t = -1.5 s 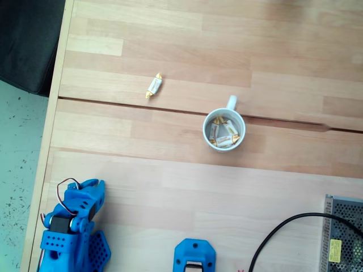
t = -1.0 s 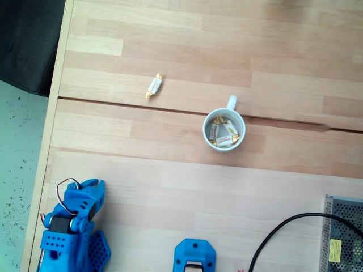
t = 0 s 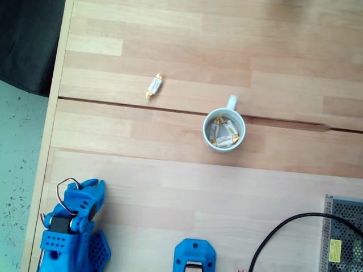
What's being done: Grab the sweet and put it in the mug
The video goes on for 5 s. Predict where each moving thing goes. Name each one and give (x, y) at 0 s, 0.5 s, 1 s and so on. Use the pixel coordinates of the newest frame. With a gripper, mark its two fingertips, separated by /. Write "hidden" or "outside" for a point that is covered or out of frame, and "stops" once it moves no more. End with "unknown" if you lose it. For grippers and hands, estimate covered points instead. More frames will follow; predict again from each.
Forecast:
gripper: (102, 182)/(100, 181) (102, 183)/(100, 183) (97, 164)/(95, 163) (117, 140)/(115, 138) (129, 114)/(128, 112) (138, 96)/(136, 95) (166, 96)/(161, 91) (163, 92)/(153, 85) (152, 92)/(142, 86) (162, 92)/(153, 85) (166, 86)/(156, 80)

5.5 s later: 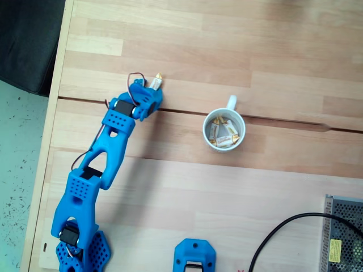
white and gold wrapped sweet: (155, 85) (155, 85) (161, 75) (190, 80) (208, 124) (220, 138) (219, 128) (218, 123) stops
gripper: (160, 87)/(150, 81) (159, 86)/(152, 82) (161, 82)/(157, 79) (196, 79)/(192, 75) (209, 126)/(206, 121) (220, 141)/(217, 136) (218, 139)/(213, 132) (215, 141)/(211, 135) (180, 134)/(178, 131) (130, 144)/(127, 142) (107, 167)/(105, 165)

